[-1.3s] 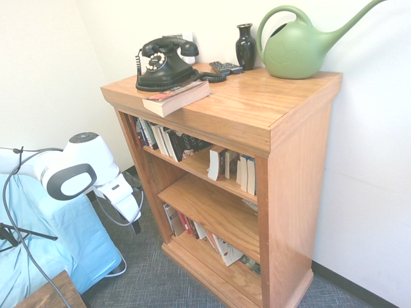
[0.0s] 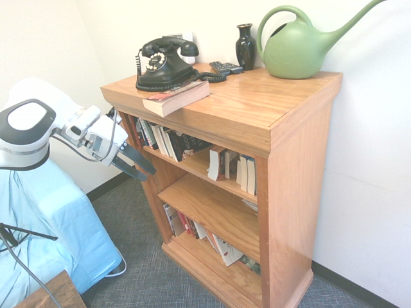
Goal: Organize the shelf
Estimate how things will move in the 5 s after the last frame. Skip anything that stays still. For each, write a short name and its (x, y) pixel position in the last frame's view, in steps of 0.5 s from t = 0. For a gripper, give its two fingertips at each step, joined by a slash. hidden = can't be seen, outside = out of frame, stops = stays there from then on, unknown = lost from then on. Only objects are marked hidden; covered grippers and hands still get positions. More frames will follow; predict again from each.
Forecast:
thick red and black paperback book: (176, 97) (176, 97) (176, 97) (176, 97) (176, 97) (176, 96) (172, 95) (155, 99) (134, 133) (157, 162) (188, 155)
gripper: (152, 171)/(145, 177) (150, 130)/(149, 151) (148, 97)/(153, 124) (150, 95)/(154, 121) (154, 85)/(158, 111) (158, 89)/(161, 105) (158, 98)/(159, 103) (133, 91)/(133, 95) (109, 139)/(108, 141) (141, 161)/(139, 162) (188, 158)/(175, 155)

